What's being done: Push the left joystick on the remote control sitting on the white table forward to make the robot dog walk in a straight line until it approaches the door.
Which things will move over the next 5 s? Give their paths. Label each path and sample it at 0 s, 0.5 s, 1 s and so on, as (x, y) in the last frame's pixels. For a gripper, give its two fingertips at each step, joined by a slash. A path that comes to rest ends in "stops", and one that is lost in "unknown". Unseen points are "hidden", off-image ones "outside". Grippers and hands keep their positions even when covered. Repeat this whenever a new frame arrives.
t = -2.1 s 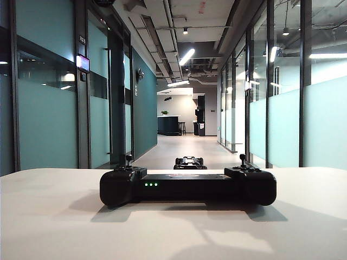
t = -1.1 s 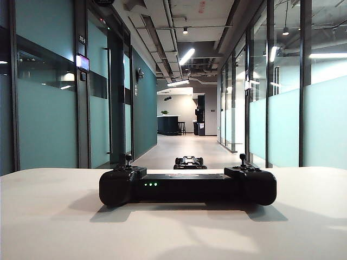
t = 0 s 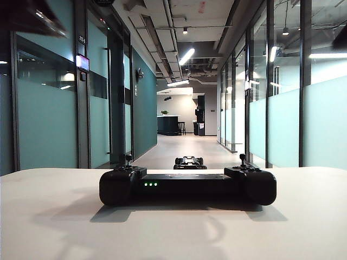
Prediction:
robot's left gripper: (66, 33)/(66, 33) (83, 48)/(83, 48) (86, 46)/(86, 46) (88, 45)/(88, 45) stops
robot's right gripper: (337, 44)/(337, 44) (277, 93)/(278, 93) (243, 142)/(300, 152) (225, 172)/(282, 181) (228, 177)/(284, 186) (225, 184)/(276, 193) (222, 185)/(273, 194) (226, 188)/(266, 195) (231, 189)/(265, 194) (233, 193)/(271, 194) (234, 190)/(281, 187)

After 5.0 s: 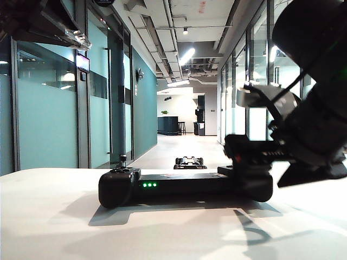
black remote control: (185, 186) (185, 186) (185, 186) (185, 187) (186, 188) (181, 190) (191, 189) (201, 187) stops
robot's left gripper: (89, 45)/(89, 45) (89, 43)/(89, 43) (90, 42)/(90, 42) (90, 42)/(90, 42) (90, 42)/(90, 42) (96, 42)/(96, 42) (102, 83)/(102, 83) (130, 124)/(130, 124) (146, 155)/(146, 155) (146, 160)/(146, 160) (149, 159)/(149, 159)
robot's right gripper: (233, 188)/(279, 185) (224, 171)/(269, 169) (227, 186)/(273, 184) (231, 182)/(263, 182) (236, 183)/(260, 182) (234, 182)/(262, 182) (250, 185)/(279, 186) (253, 185)/(282, 186) stops

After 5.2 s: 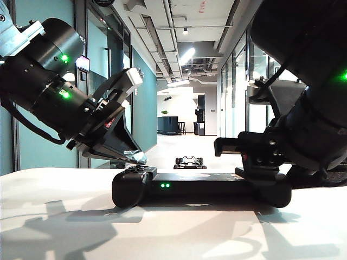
robot dog: (190, 164) (190, 164) (190, 164) (190, 161) (191, 158) (192, 155) (193, 152) (194, 149) (195, 147) stops
robot's left gripper: (148, 163)/(148, 163) (149, 166)/(149, 166) (148, 165)/(148, 165) (149, 163)/(149, 163) (149, 163)/(149, 163) (149, 163)/(149, 163) (149, 163)/(149, 163) (149, 163)/(149, 163) (144, 162)/(144, 162) (113, 98)/(113, 98) (87, 78)/(87, 78)

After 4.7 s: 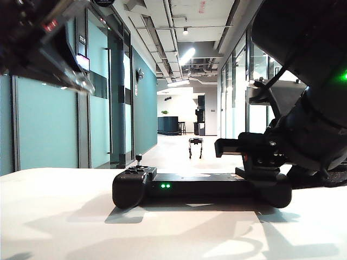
robot's left gripper: (92, 91)/(92, 91) (83, 74)/(83, 74) (40, 47)/(40, 47) outside outside outside outside outside stops
robot's right gripper: (253, 186)/(282, 187) (247, 173)/(288, 172) (291, 72)/(294, 73) outside outside outside outside outside outside outside outside

